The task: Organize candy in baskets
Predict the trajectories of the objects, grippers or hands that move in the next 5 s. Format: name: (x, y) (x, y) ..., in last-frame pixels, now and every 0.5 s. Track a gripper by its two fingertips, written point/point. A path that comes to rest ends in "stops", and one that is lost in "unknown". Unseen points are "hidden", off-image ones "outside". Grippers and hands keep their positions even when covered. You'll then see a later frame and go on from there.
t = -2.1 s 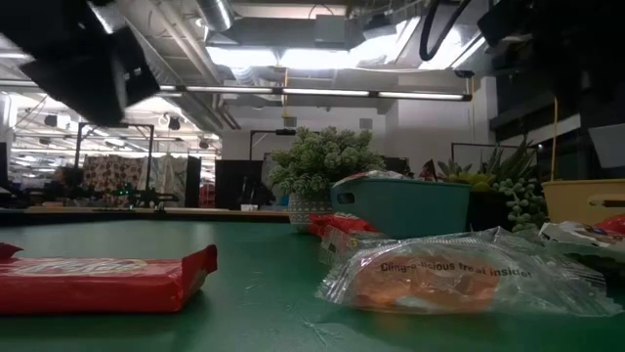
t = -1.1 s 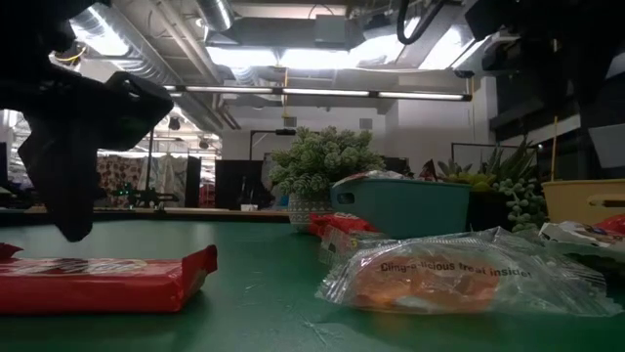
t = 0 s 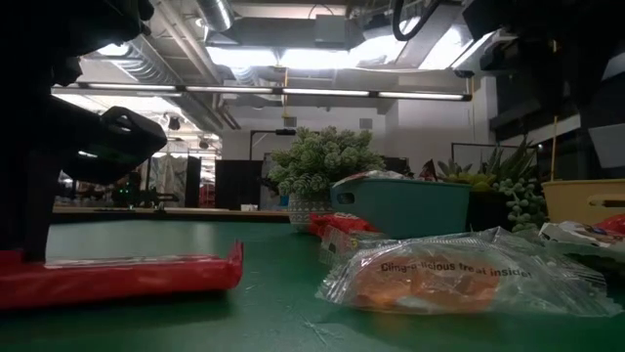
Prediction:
red KitKat bar: (113, 279) (107, 47) hidden hidden hidden hidden hidden hidden hidden hidden hidden
robot's left gripper: outside outside outside outside outside outside (100, 31)/(101, 10) stops
robot's right gripper: (585, 100)/(556, 109) (585, 100)/(556, 109) (584, 100)/(555, 109) (581, 100)/(553, 109) (576, 99)/(548, 109) (561, 72)/(531, 93) (585, 53)/(536, 78) (580, 138)/(527, 147) (576, 222)/(524, 218) (578, 249)/(524, 243) (555, 247)/(547, 246)

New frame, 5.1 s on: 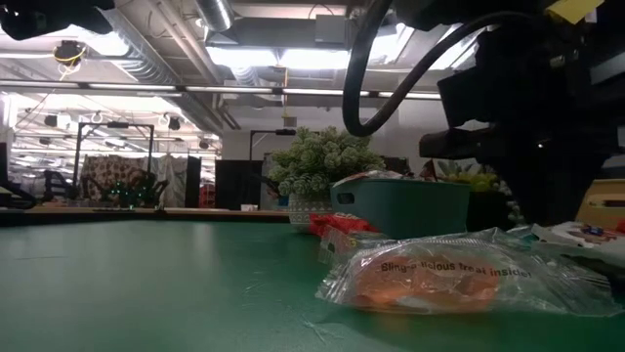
teal candy in clear wrapper: (527, 242) (534, 172) (568, 122) (607, 139) (616, 159) hidden hidden hidden hidden hidden hidden
robot's left gripper: (107, 29)/(108, 7) (150, 6)/outside (182, 25)/(177, 8) (187, 30)/(184, 14) (187, 31)/(184, 15) (187, 31)/(184, 15) (190, 25)/(186, 8) (200, 2)/outside stops
robot's right gripper: (553, 246)/(550, 246) (564, 167)/(563, 167) (598, 86)/(597, 86) outside outside outside outside/(585, 73) outside/(526, 35) (619, 168)/(533, 167) outside/(558, 249) (621, 257)/(580, 251)

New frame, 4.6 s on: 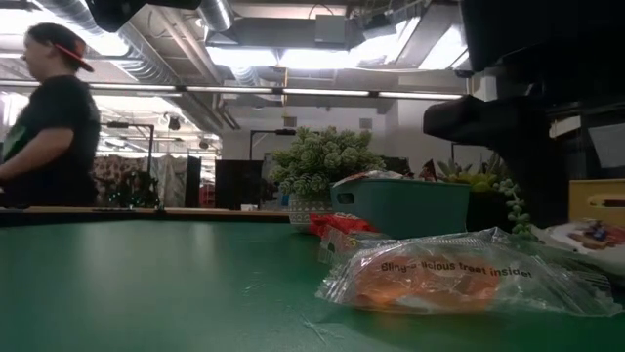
white printed candy packet: (586, 243) (589, 233) (485, 122) (449, 134) (413, 146) (385, 156) (385, 160) stops
robot's left gripper: (200, 1)/outside (200, 1)/outside (200, 1)/outside (200, 2)/outside (200, 2)/outside (200, 2)/outside (200, 2)/outside (201, 2)/outside (75, 40)/outside outside outside
robot's right gripper: outside/(558, 251) (611, 243)/(585, 240) (494, 122)/(481, 122) (391, 137)/(387, 135) (386, 150)/(383, 150) (388, 151)/(381, 149) (391, 152)/(379, 148) (421, 147)/(407, 144) (468, 124)/(448, 135) (527, 104)/(487, 121) (586, 63)/(518, 92)

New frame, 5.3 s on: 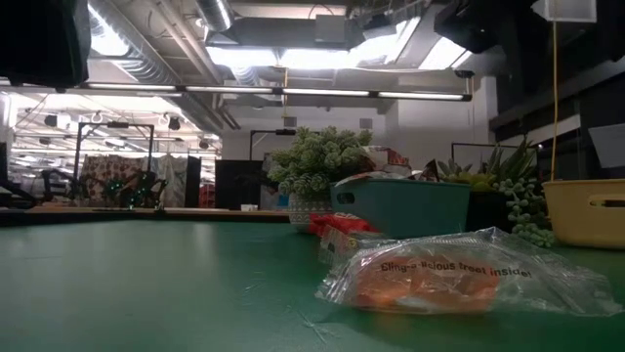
robot's left gripper: outside outside outside outside outside (114, 268)/(95, 244) outside outside outside outside outside
robot's right gripper: (619, 42)/(533, 78) (612, 38)/(527, 75) (608, 34)/(524, 73) stops

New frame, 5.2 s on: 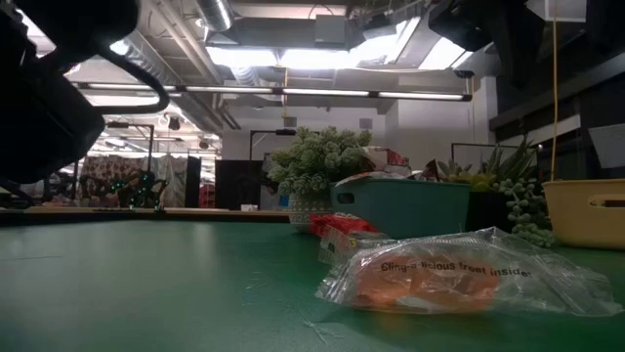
red candy in clear wrapper: hidden hidden (44, 282) (324, 168) hidden hidden hidden hidden hidden hidden (552, 81)
robot's left gripper: outside outside (18, 317)/(28, 309) (315, 165)/(315, 164) outside outside outside outside outside outside (394, 12)/outside
robot's right gripper: (608, 34)/(524, 72) (602, 27)/(518, 68) (601, 27)/(518, 67) outside outside outside outside outside outside outside outside

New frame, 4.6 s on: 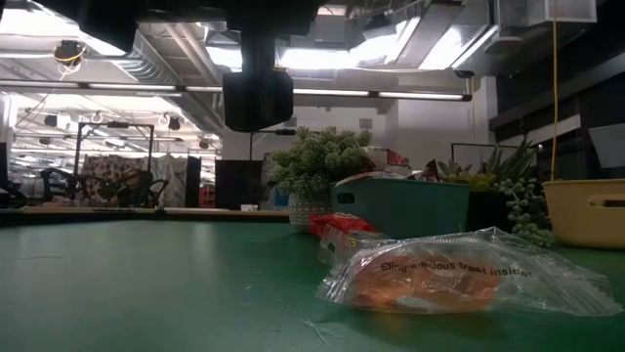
red candy in clear wrapper: hidden (552, 81) (593, 125) (617, 151) hidden hidden hidden hidden hidden hidden hidden
robot's left gripper: outside (387, 43)/(394, 5) (385, 71)/(394, 33) (385, 71)/(394, 34) (387, 80)/(396, 46) (390, 78)/(397, 47) (389, 79)/(397, 48) (389, 79)/(397, 48) (389, 78)/(397, 48) (390, 77)/(397, 47) (410, 1)/outside
robot's right gripper: outside (555, 33)/(554, 33) (619, 98)/(618, 98) outside outside/(613, 132) outside/(611, 79) outside outside outside outside (583, 102)/(562, 100)

